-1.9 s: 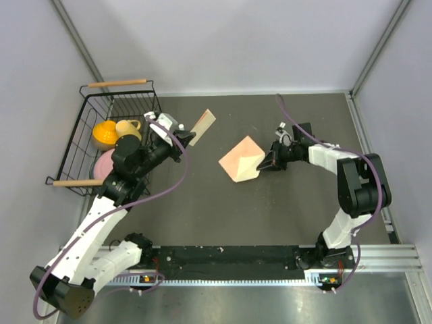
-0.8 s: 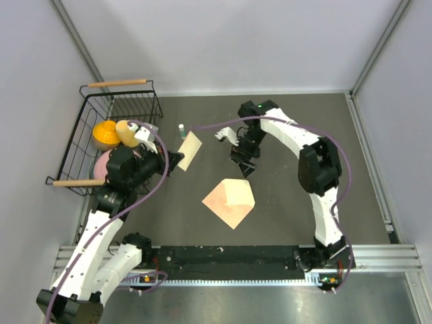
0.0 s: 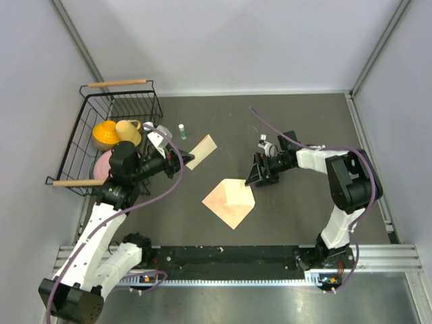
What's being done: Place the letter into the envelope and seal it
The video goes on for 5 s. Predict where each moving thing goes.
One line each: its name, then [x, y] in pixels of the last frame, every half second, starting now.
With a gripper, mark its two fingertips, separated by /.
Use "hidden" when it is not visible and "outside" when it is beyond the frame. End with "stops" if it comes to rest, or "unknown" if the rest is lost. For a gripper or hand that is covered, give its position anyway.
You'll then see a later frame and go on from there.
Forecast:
peach envelope: [231, 202] [231, 202] [231, 202] [232, 204] [232, 209] [232, 210] [232, 215] [229, 213] stops
folded cream letter: [200, 152] [203, 156] [207, 180] [217, 197] [223, 201] [225, 206] [227, 205] stops
robot's left gripper: [194, 156]/[194, 156] [195, 154]/[195, 154] [199, 180]/[199, 180] [207, 201]/[207, 201] [215, 197]/[215, 197] [219, 203]/[219, 203] [218, 204]/[218, 204] [222, 204]/[222, 204] [224, 206]/[224, 206] [227, 200]/[227, 200] [228, 204]/[228, 204]
robot's right gripper: [246, 184]/[256, 186] [239, 191]/[244, 193] [240, 187]/[240, 187] [237, 193]/[237, 193] [233, 202]/[233, 202] stops

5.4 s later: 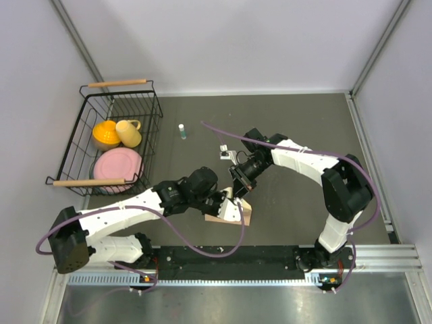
robot's left gripper: [228, 208]/[228, 208] [229, 213]/[229, 213] [228, 213]/[228, 213] [224, 210]/[224, 210] [226, 204]/[222, 210] [214, 178]/[210, 200] [202, 187]/[202, 204] [208, 199]/[207, 207] [208, 207]/[208, 207] [204, 197]/[203, 210] [213, 188]/[210, 205]

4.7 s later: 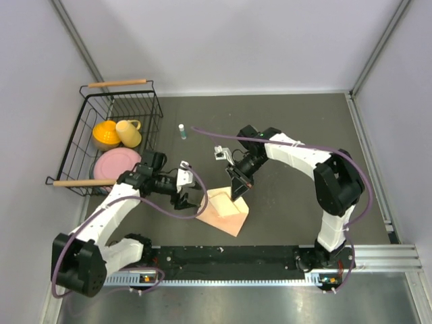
peach envelope: [224, 211] [221, 211] [220, 215] [223, 218] [225, 218] [225, 218] [225, 218] [226, 220] stops
folded cream letter: [223, 205] [221, 207] [221, 210] [223, 213] [225, 216] stops
robot's left gripper: [201, 189]/[201, 206] [216, 189]/[213, 206] [219, 190]/[216, 207] [214, 196]/[211, 210] [209, 211]/[209, 211] [209, 203]/[206, 214] [214, 204]/[208, 219] [220, 202]/[214, 218] [221, 208]/[218, 217] [220, 214]/[220, 214] [224, 216]/[224, 216]
robot's right gripper: [232, 200]/[232, 200] [229, 203]/[229, 203] [228, 204]/[228, 204] [230, 207]/[230, 207] [231, 210]/[231, 209] [231, 208]/[231, 208] [229, 209]/[229, 209] stops

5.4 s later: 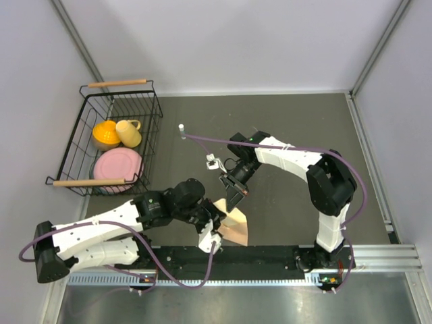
peach envelope: [227, 222] [227, 219] [227, 221] [228, 220] [228, 219] [229, 218] [230, 215] [229, 216] [230, 216] [236, 209] [258, 180]
folded cream letter: [224, 219] [225, 217] [225, 219] [226, 217] [226, 216] [227, 215] [228, 214] [228, 216] [229, 216] [232, 213] hidden
robot's left gripper: [225, 217]/[225, 217] [223, 222]/[223, 222] [225, 220]/[225, 220] [223, 215]/[223, 215] [223, 213]/[223, 213] [222, 215]/[222, 215] [222, 205]/[218, 226] [225, 212]/[218, 231] [224, 215]/[215, 232] [224, 193]/[220, 217] [206, 150]/[220, 167]
robot's right gripper: [228, 211]/[228, 211] [229, 213]/[229, 213] [229, 214]/[229, 214] [230, 215]/[230, 215] [230, 214]/[230, 214] [231, 211]/[231, 211] [232, 210]/[232, 210] [232, 209]/[232, 209] [232, 209]/[232, 209] [241, 199]/[241, 199] [272, 166]/[272, 166]

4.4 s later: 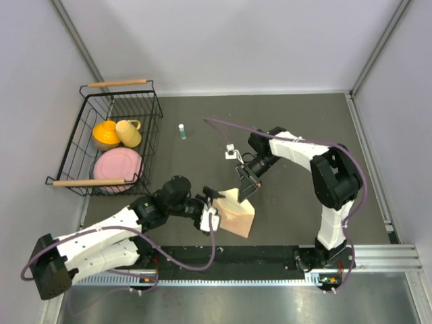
peach envelope: [233, 213] [258, 180] [262, 181] [265, 183] [269, 184] stops
green and white glue stick: [183, 132] [183, 132] [183, 132] [183, 132] [183, 132] [183, 132] [183, 132] [183, 132] [192, 132] [207, 135] [225, 153]
white glue cap: [181, 126] [181, 126] [181, 126] [181, 126] [181, 126] [181, 126] [181, 126] [181, 126] [188, 127] [201, 130] [218, 148]
robot's left gripper: [224, 197]/[220, 220] [208, 151]/[222, 169] [187, 141]/[204, 149] [175, 122]/[191, 129] [176, 118]/[190, 125] [179, 122]/[188, 127] [178, 124]/[185, 127] [179, 125]/[186, 128] [183, 127]/[186, 129] [200, 127]/[203, 128] [220, 146]/[221, 147]
robot's right gripper: [239, 201]/[239, 201] [270, 168]/[270, 168] [283, 169]/[283, 169] [277, 175]/[281, 174] [276, 177]/[286, 177] [277, 166]/[293, 162] [277, 153]/[293, 148] [278, 146]/[294, 140] [279, 139]/[295, 129] [260, 137]/[272, 115] [232, 163]/[237, 141]

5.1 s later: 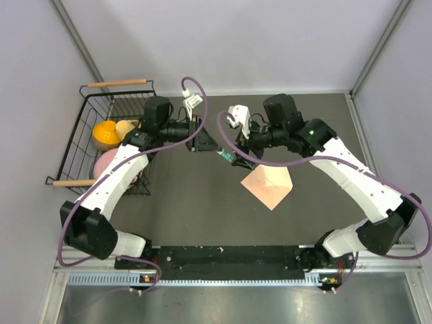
green and white glue stick: [226, 155] [227, 154] [233, 160] [249, 163] [250, 161] [249, 161] [248, 162] [245, 166] [243, 172] [241, 178] [238, 183]
white glue cap: [219, 150] [219, 149] [211, 142] [196, 142] [193, 156] [193, 159] [196, 162] [206, 163] [208, 162] [208, 164] hidden
robot's left gripper: [220, 147]/[221, 148] [222, 147]/[223, 147] [214, 139]/[215, 139] [194, 140]/[197, 141] [191, 154]/[195, 155] [191, 158]/[194, 159] [190, 158]/[200, 161] [207, 151]/[209, 166] [211, 155]/[214, 167] [230, 168]/[227, 185] [236, 179]/[232, 192]
robot's right gripper: [231, 163]/[236, 142] [229, 161]/[230, 156] [235, 165]/[236, 163] [252, 169]/[253, 167] [252, 168]/[253, 166] [251, 169]/[252, 167] [251, 169]/[252, 167] [246, 175]/[246, 173] [245, 179]/[246, 177] [241, 186]/[241, 184] [239, 192]/[239, 189]

